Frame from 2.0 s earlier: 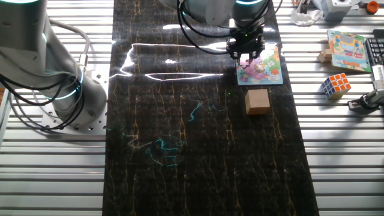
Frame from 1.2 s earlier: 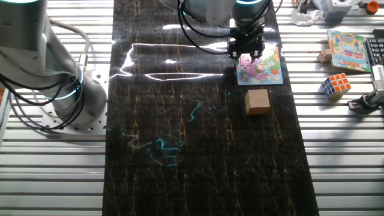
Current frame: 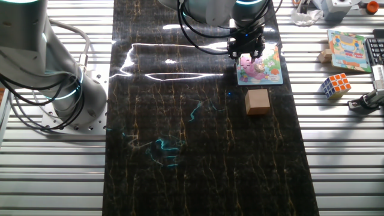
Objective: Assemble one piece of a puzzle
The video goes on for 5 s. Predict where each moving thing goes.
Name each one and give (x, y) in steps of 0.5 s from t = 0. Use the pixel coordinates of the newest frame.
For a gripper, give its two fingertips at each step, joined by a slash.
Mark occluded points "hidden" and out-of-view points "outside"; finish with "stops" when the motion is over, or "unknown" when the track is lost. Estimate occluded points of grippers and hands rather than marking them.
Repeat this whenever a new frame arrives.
gripper: (240, 63)/(249, 63) (240, 63)/(249, 63) (238, 62)/(249, 62) (239, 59)/(245, 59) (242, 60)/(243, 60) (243, 61)/(243, 61) (244, 62)/(244, 62) (245, 63)/(245, 63) (245, 61)/(245, 61) stops

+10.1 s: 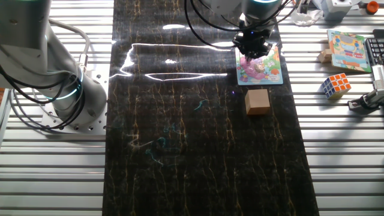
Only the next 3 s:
gripper: (248, 61)/(248, 61) (249, 61)/(249, 61) (245, 61)/(245, 61) (245, 61)/(245, 61) (245, 60)/(245, 60) (242, 60)/(242, 60) (240, 60)/(240, 60)

